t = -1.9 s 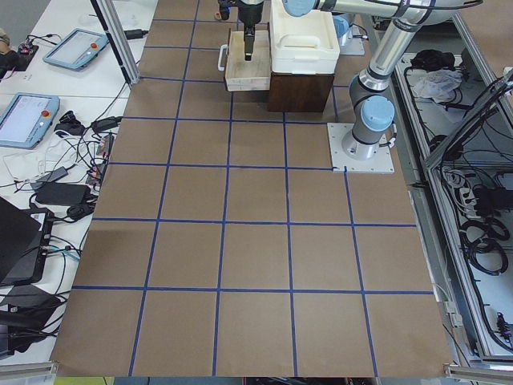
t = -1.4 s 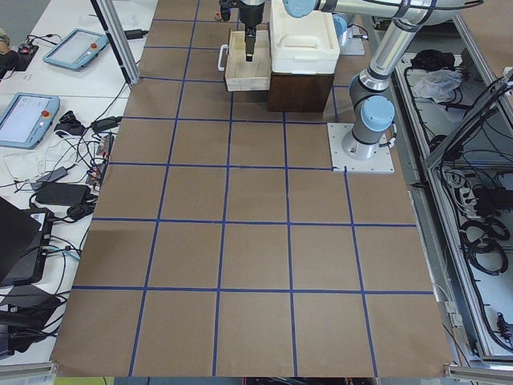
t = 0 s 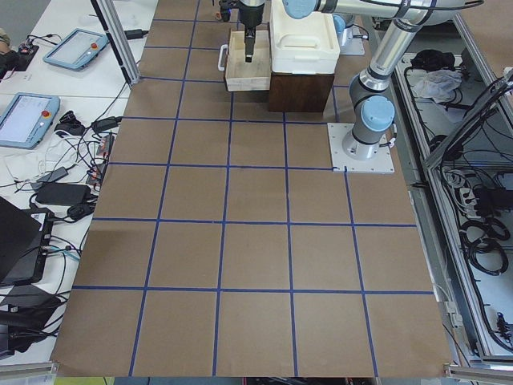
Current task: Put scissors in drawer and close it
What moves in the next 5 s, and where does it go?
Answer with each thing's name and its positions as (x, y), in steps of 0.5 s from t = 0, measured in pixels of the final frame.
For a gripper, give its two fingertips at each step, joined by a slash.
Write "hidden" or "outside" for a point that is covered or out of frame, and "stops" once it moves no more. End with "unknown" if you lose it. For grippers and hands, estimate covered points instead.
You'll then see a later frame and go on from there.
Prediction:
orange-handled scissors: (221, 14) (221, 14) (221, 14) (221, 11) (222, 7) (223, 8) (225, 9) (229, 17) (237, 33) (241, 45) (246, 57)
left gripper: (213, 5)/(229, 5) (214, 11)/(229, 11) (218, 13)/(225, 13) (219, 10)/(223, 10) (220, 7)/(224, 7) (221, 7)/(225, 7) (223, 7)/(227, 7) (228, 16)/(232, 16) (235, 32)/(239, 32) (239, 43)/(244, 43) (243, 55)/(248, 55)

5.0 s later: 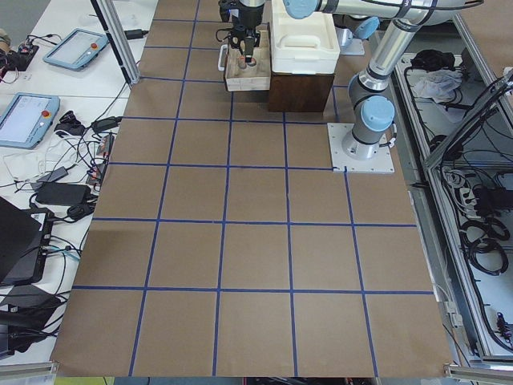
right gripper: (248, 63)/(249, 55) (248, 62)/(249, 54) (244, 61)/(245, 53) (232, 59)/(233, 51) (222, 61)/(222, 53) (214, 67)/(214, 59) (210, 70)/(210, 62) (210, 70)/(210, 62) (209, 70)/(209, 62) (210, 75)/(210, 66) (210, 79)/(210, 70)
left gripper: (243, 55)/(248, 55) (237, 51)/(251, 51) (233, 48)/(253, 48) outside outside outside outside outside outside outside outside

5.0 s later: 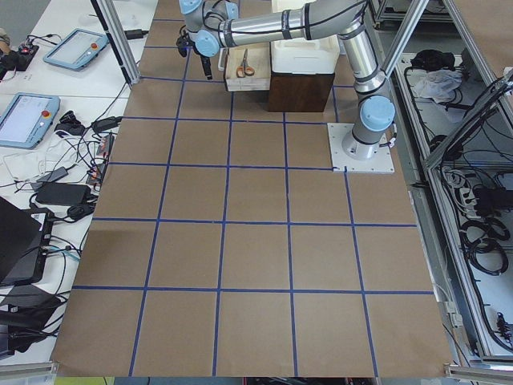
orange-handled scissors: (245, 65) (245, 65) (245, 65) (246, 65) (249, 65) (253, 64) (257, 65) (263, 65) (269, 65) hidden hidden
wooden drawer with white handle: (248, 61) (248, 61) (248, 61) (249, 61) (253, 61) (256, 61) (262, 61) (269, 61) (275, 61) (280, 61) (285, 61)
right gripper: (210, 79)/(210, 71) (214, 81)/(214, 72) (218, 82)/(218, 73) (221, 82)/(221, 73) (225, 81)/(225, 72) (228, 80)/(228, 71) (232, 79)/(232, 70) (238, 79)/(238, 70) (245, 79)/(245, 71) (251, 79)/(251, 71) (257, 79)/(256, 71)

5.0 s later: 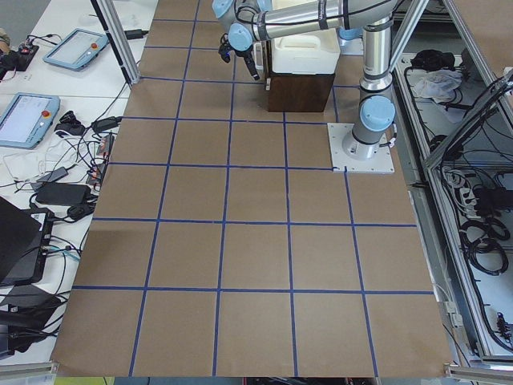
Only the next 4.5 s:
right gripper: (257, 79)/(256, 71) (262, 79)/(261, 71) (264, 79)/(263, 70) (265, 78)/(264, 70) (247, 76)/(246, 68) (243, 69)/(242, 61) (240, 62)/(240, 54) (238, 56)/(238, 49) stops

